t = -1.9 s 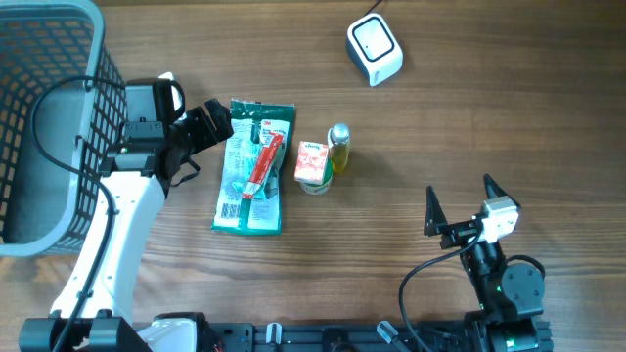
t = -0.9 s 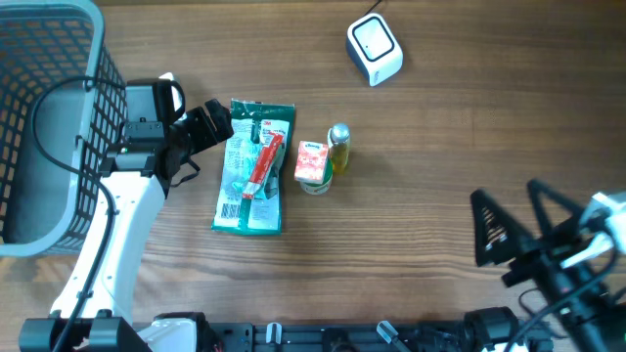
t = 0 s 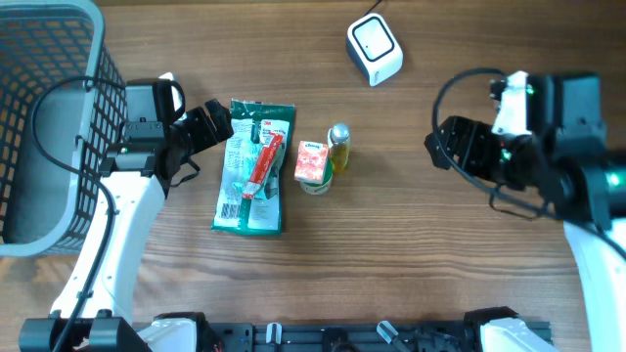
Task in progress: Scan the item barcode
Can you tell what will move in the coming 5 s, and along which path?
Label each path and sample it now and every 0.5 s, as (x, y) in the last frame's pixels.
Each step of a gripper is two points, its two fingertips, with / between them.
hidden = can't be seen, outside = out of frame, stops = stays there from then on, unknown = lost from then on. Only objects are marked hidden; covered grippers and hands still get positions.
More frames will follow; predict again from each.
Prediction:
yellow bottle with silver cap: (338, 149) (338, 149) (338, 149) (338, 149) (338, 149) (338, 149) (340, 149) (374, 150) (409, 152) (411, 160) (417, 158)
robot's right gripper: (429, 141)/(475, 154) (429, 142)/(467, 154) (424, 145)/(464, 154) (368, 147)/(410, 149) (346, 118)/(387, 118) (319, 132)/(358, 127) (325, 139)/(352, 135) (367, 138)/(386, 135) (402, 134)/(421, 136) (401, 143)/(420, 145) (414, 141)/(435, 144)

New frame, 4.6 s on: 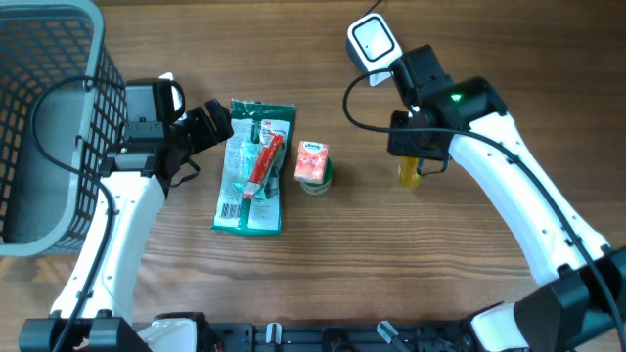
yellow bottle with silver cap: (412, 162) (419, 157) (405, 170) (405, 175) stops
small red tissue pack: (311, 162) (311, 162) (311, 162) (311, 162) (311, 162) (311, 162) (311, 162) (311, 162) (311, 162) (323, 159) (338, 154)
robot's right gripper: (401, 143)/(421, 145) (412, 142)/(433, 144) (398, 160)/(417, 162) (396, 165)/(418, 166) (383, 157)/(433, 157) (381, 134)/(433, 132) (381, 124)/(434, 123) (364, 139)/(406, 139) (316, 153)/(341, 153) (320, 161)/(321, 161) (347, 151)/(348, 151)

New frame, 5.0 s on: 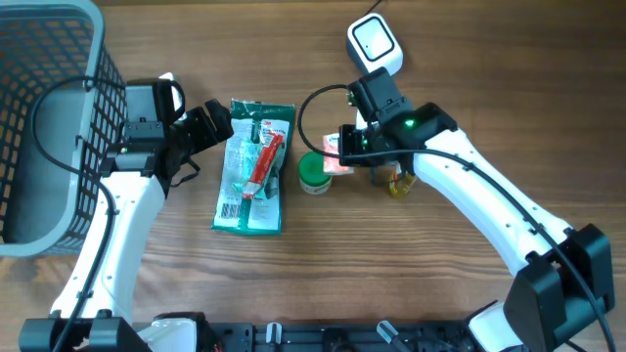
small red tissue pack: (338, 154) (376, 156) (414, 157) (445, 165) (450, 186) stops
robot's right gripper: (347, 151)/(348, 151) (356, 148)/(356, 148) (448, 128)/(448, 128) (456, 164)/(456, 164) (441, 173)/(468, 184) (434, 139)/(470, 152) (391, 146)/(432, 154) (385, 160)/(433, 168) stops

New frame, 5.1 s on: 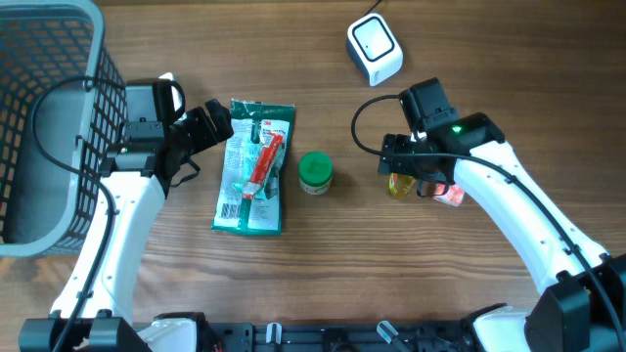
robot's right gripper: (387, 161)/(428, 168) (384, 160)/(431, 168) (384, 160)/(431, 169) (383, 159)/(431, 168) (389, 162)/(428, 169) (394, 165)/(425, 171) (399, 163)/(425, 165) (388, 164)/(430, 165) (389, 165)/(430, 168) (391, 165)/(429, 171) (393, 169)/(422, 173)

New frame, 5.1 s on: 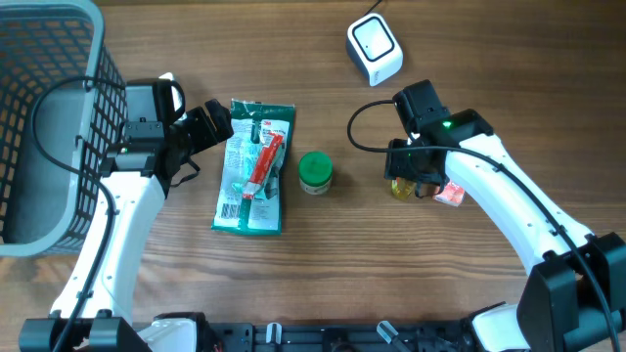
yellow bottle with silver cap: (407, 175) (407, 175) (406, 175) (405, 175) (405, 175) (405, 175) (405, 175) (405, 174) (400, 173) (389, 172) (379, 170)
robot's right gripper: (393, 169)/(422, 173) (393, 166)/(422, 170) (396, 168)/(419, 171) (398, 168)/(417, 171) (398, 168)/(417, 171) (398, 168)/(417, 171) (397, 168)/(419, 171) (392, 163)/(421, 167) (400, 164)/(415, 166) (394, 153)/(397, 152) (393, 157)/(394, 155)

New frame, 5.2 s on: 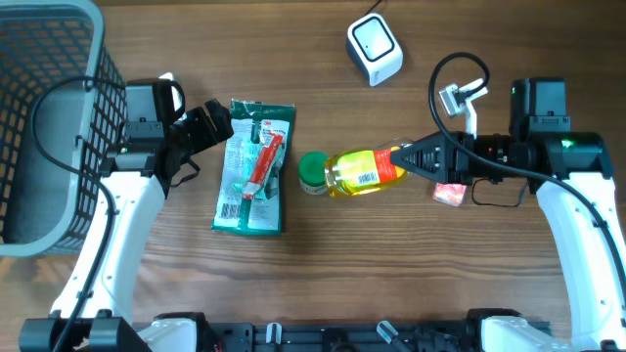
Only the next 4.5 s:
yellow bottle with silver cap: (375, 169) (375, 169) (375, 169) (375, 169) (375, 169) (375, 169) (399, 161) (423, 154) hidden (384, 19)
robot's right gripper: (394, 157)/(394, 155) (394, 157)/(394, 155) (394, 157)/(393, 155) (394, 157)/(393, 155) (394, 157)/(393, 155) (394, 157)/(393, 155) (401, 149)/(410, 150) (446, 77)/(465, 78) (360, 8)/(374, 1) (363, 23)/(371, 14)

